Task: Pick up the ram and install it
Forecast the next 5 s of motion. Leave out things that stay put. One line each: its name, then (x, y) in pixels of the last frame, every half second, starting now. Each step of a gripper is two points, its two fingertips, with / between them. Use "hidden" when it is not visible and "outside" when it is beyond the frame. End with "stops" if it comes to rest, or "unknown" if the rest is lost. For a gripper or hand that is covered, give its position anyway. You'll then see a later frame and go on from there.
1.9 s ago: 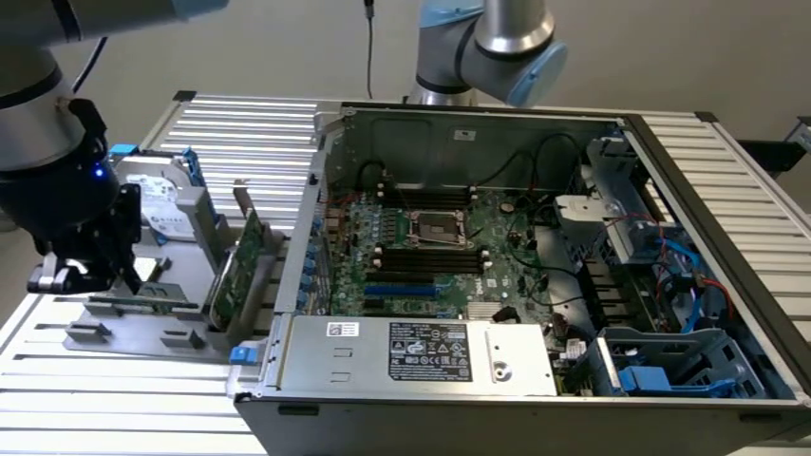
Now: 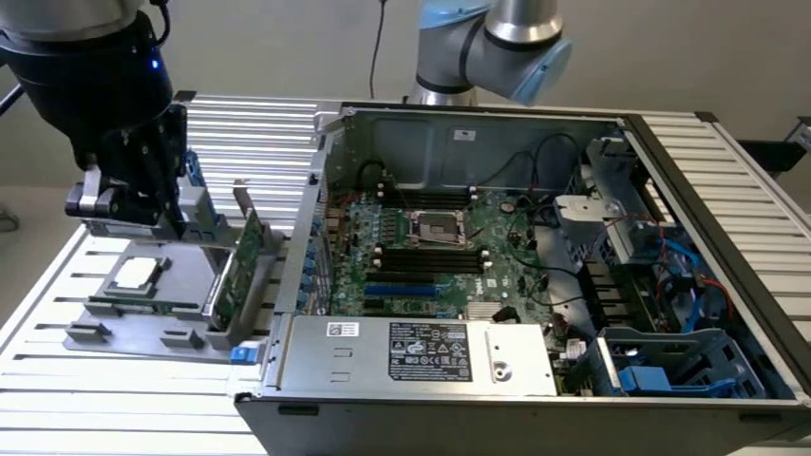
green RAM stick: (161, 232) (172, 212) (190, 199) (217, 194) (245, 190) (274, 187) (302, 184) (328, 181) (349, 179) (366, 178) (381, 177)
gripper: (177, 229)/(175, 232) (192, 210)/(190, 213) (213, 195)/(211, 198) (238, 192)/(236, 195) (266, 189)/(265, 192) (295, 187)/(294, 190) (323, 184)/(323, 187) (349, 181)/(348, 184) (367, 179)/(367, 182) (382, 178)/(382, 181) (397, 177)/(397, 180)

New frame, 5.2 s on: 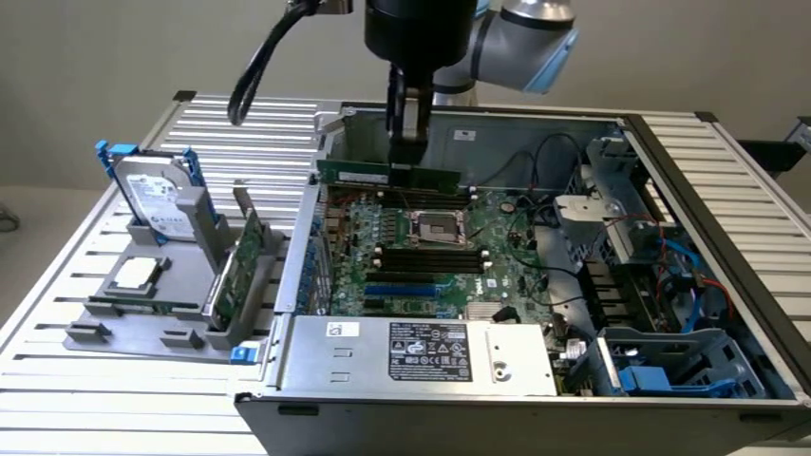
green RAM stick: (388, 176) (403, 175) (416, 175) (425, 174) (432, 174) (436, 174) (439, 176) (444, 177) stops
gripper: (402, 176)/(403, 179) (416, 175)/(416, 178) (427, 174)/(428, 177) (437, 173)/(437, 176) (442, 172)/(442, 175) (445, 173)/(446, 175) (448, 174)/(449, 176) (452, 175)/(452, 177) stops

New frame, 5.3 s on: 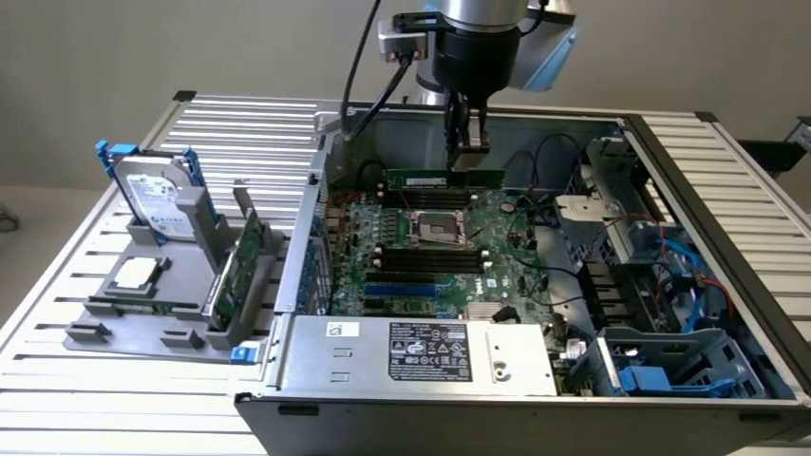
green RAM stick: (446, 180) (445, 181) (443, 183) (441, 187) (439, 192) (437, 199) (436, 205) (436, 214) (436, 220) (436, 226) (437, 232)
gripper: (454, 178)/(454, 181) (453, 179)/(454, 181) (452, 183)/(452, 185) (449, 187)/(449, 190) (446, 192)/(446, 194) (444, 198)/(444, 200) (443, 206)/(443, 208) (443, 213)/(444, 215) (443, 220)/(443, 222) (443, 226)/(444, 228) (444, 232)/(444, 235)

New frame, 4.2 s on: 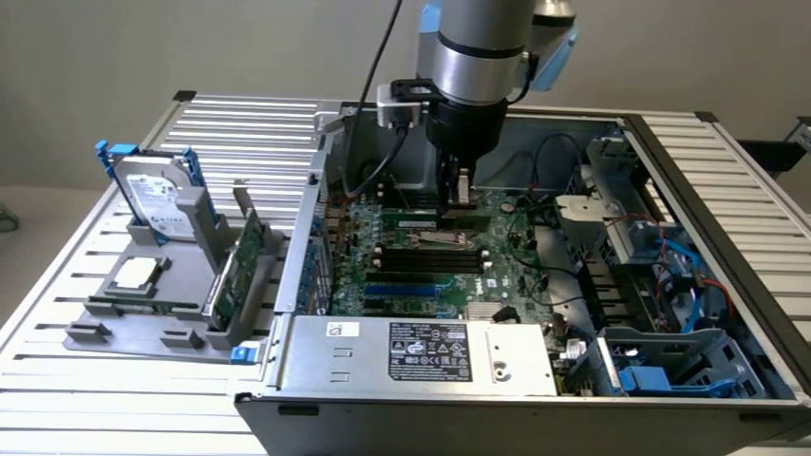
green RAM stick: (436, 223) (437, 228) (437, 236) (435, 242) (435, 246) (434, 248) stops
gripper: (443, 222)/(443, 225) (444, 229)/(444, 231) (444, 235)/(444, 237) (441, 240)/(442, 242) (442, 245)/(442, 247) (443, 248)/(443, 250) stops

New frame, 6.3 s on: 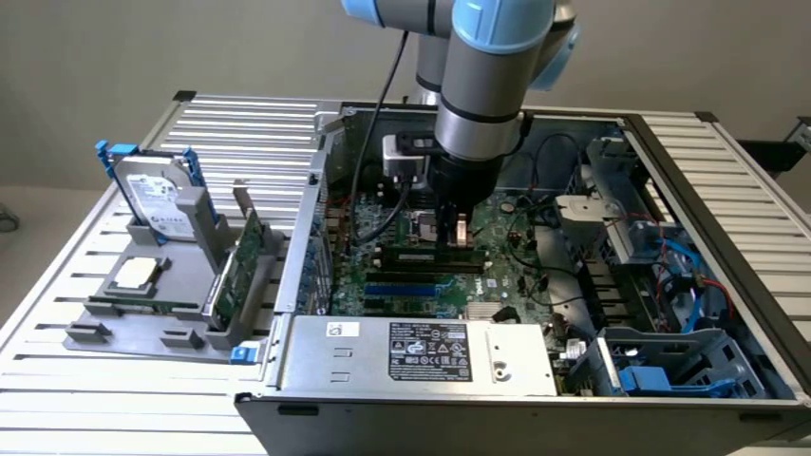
gripper: (441, 255)/(441, 257) (440, 256)/(441, 258) (440, 256)/(441, 258) (440, 256)/(441, 259) (440, 258)/(441, 260) (440, 257)/(441, 262) (439, 252)/(442, 267) (439, 245)/(442, 262) (439, 238)/(442, 256) (436, 238)/(439, 251) (431, 243)/(431, 244)

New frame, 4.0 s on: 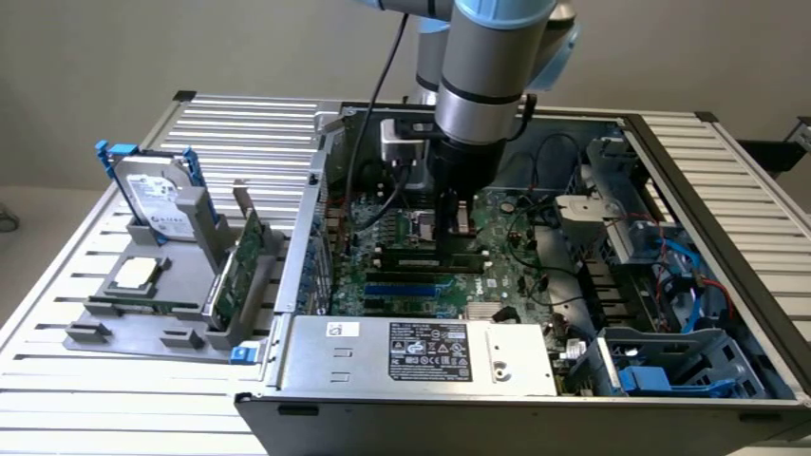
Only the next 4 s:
gripper: (439, 238)/(442, 256) (436, 238)/(439, 251) (431, 243)/(431, 244) (422, 243)/(422, 243) stops

